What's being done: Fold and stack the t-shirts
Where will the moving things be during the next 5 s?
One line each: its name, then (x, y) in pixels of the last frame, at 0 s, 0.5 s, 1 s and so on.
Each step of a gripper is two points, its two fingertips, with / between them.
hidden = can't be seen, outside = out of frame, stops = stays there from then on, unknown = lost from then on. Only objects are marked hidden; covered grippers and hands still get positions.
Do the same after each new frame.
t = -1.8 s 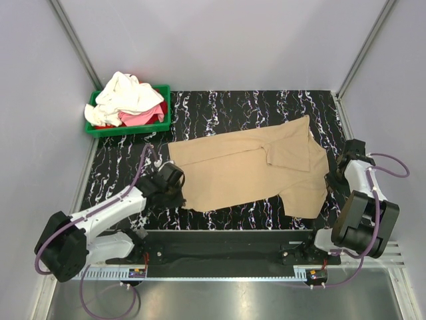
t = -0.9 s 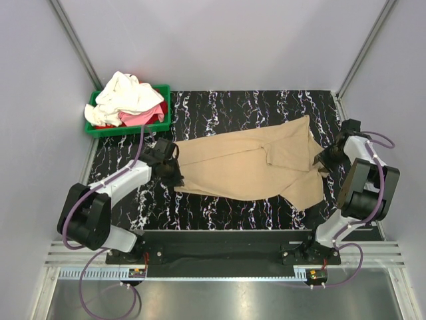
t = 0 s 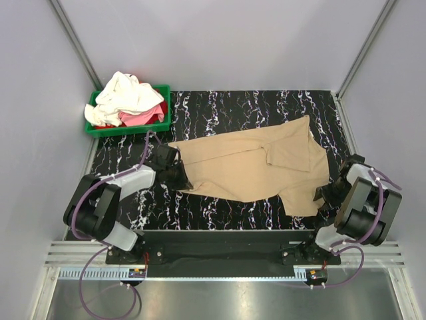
tan t-shirt: (258, 165) (256, 164) (254, 161) (253, 156) (251, 154) (250, 153) stops
robot's left gripper: (192, 187)/(192, 187) (191, 186)/(191, 186) (185, 177)/(185, 177) (178, 172)/(178, 172) (176, 171)/(176, 171) (176, 171)/(176, 171) (170, 169)/(172, 167) (170, 165)/(174, 163) (175, 170)/(180, 168) (173, 169)/(177, 167) (172, 169)/(176, 167)
robot's right gripper: (316, 201)/(320, 209) (325, 191)/(325, 191) (316, 164)/(316, 164) (309, 148)/(309, 148) (306, 139)/(306, 139) (301, 137)/(301, 137) (300, 137)/(300, 137) (299, 133)/(299, 133) (301, 133)/(301, 133) (302, 129)/(302, 129) (302, 133)/(302, 133)

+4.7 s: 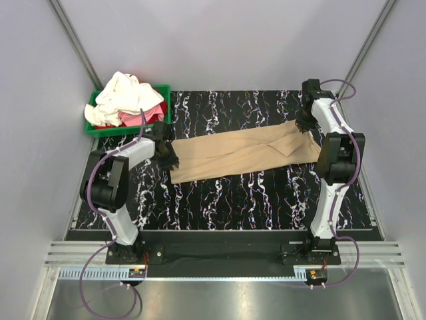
robot's left gripper: (172, 169)/(176, 167) (171, 168)/(175, 166) (170, 158)/(176, 156) (173, 168)/(176, 167) (172, 169)/(172, 169) (171, 173)/(171, 173) (173, 162)/(178, 161) (189, 175)/(194, 174) (188, 180)/(193, 179) (186, 177)/(195, 175) (198, 160)/(207, 159)
robot's right gripper: (303, 132)/(303, 132) (302, 133)/(302, 133) (301, 134)/(301, 134) (300, 134)/(300, 134) (300, 134)/(300, 134) (299, 133)/(299, 133) (298, 132)/(301, 134) (312, 149)/(313, 149) (319, 166)/(320, 167) (320, 160)/(324, 164) (302, 152)/(309, 160)

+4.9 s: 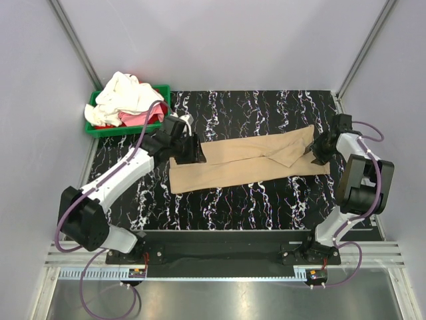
robot's left gripper: (196, 161)/(205, 160) (204, 163)/(213, 161) (225, 165)/(233, 162) (255, 159)/(263, 156) (273, 162)/(280, 158) (272, 161)/(278, 157) (270, 161)/(276, 157) (268, 163)/(273, 159) (266, 164)/(273, 160) (258, 156)/(266, 153) (218, 158)/(227, 156)
robot's right gripper: (305, 154)/(312, 161) (297, 142)/(302, 149) (294, 123)/(298, 128) (302, 133)/(307, 140) (304, 138)/(308, 145) (301, 142)/(305, 150) (303, 140)/(304, 142) (310, 131)/(310, 131) (312, 126)/(315, 129) (299, 153)/(302, 157) (290, 158)/(293, 163)

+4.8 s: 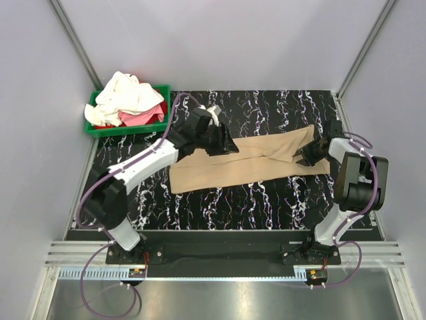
robot's left gripper: (230, 153)/(238, 151) (213, 163)/(222, 162) (210, 166)/(218, 164) (208, 168)/(217, 167) (206, 168)/(215, 167) (196, 175)/(205, 173) (195, 149)/(204, 145) (189, 153)/(197, 149) (192, 142)/(201, 138) (188, 159)/(197, 157) (184, 161)/(194, 158)
robot's right gripper: (294, 157)/(297, 162) (291, 159)/(292, 162) (292, 161)/(292, 161) (291, 167)/(292, 170) (300, 141)/(300, 141) (297, 139)/(298, 139) (304, 124)/(304, 124) (311, 124)/(311, 124) (314, 119)/(315, 120) (297, 151)/(298, 152) (297, 143)/(297, 144)

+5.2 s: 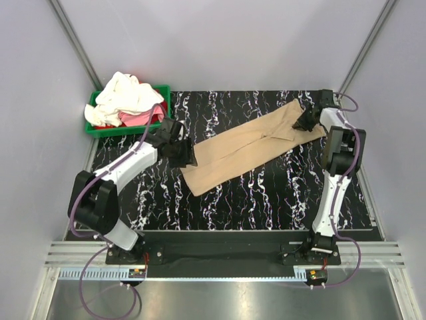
tan t-shirt: (252, 145) (254, 141) (263, 158) (256, 174) (253, 172) (247, 165) stops
robot's left gripper: (187, 166)/(197, 164) (203, 179)/(212, 179) (237, 210)/(245, 211) (236, 187)/(246, 187) (209, 184)/(218, 184) (210, 183)/(219, 183) (246, 192)/(254, 195) (250, 206)/(258, 209) (252, 211)/(260, 213) stops
robot's right gripper: (294, 127)/(294, 128) (293, 122)/(296, 125) (300, 130)/(304, 133) (294, 130)/(297, 133) (278, 126)/(281, 129) (252, 113)/(255, 115) (270, 98)/(274, 101) (276, 104)/(279, 107) (275, 102)/(276, 105) (274, 101)/(274, 101) (274, 98)/(275, 100)

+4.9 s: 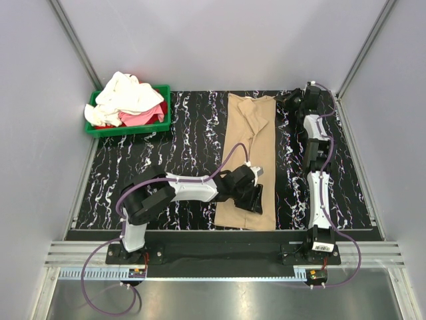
tan t-shirt: (248, 165) (248, 165) (248, 165) (248, 165) (248, 165) (248, 164) (241, 163) (233, 161) (232, 161) (233, 161) (236, 161)
robot's left gripper: (254, 211)/(262, 213) (250, 197)/(259, 199) (205, 194)/(216, 195) (206, 213)/(217, 213) (217, 224)/(219, 224) (218, 228)/(219, 228) (206, 218)/(214, 219) (190, 206)/(199, 206) (203, 205)/(212, 205) (208, 207)/(216, 207) (213, 214)/(221, 215)
robot's right gripper: (274, 99)/(275, 99) (287, 103)/(290, 110) (280, 164)/(286, 170) (268, 212)/(275, 217) (267, 210)/(274, 215) (246, 162)/(251, 165) (225, 150)/(228, 151) (207, 148)/(211, 150) (232, 127)/(236, 129) (236, 119)/(237, 119) (237, 115)/(239, 116)

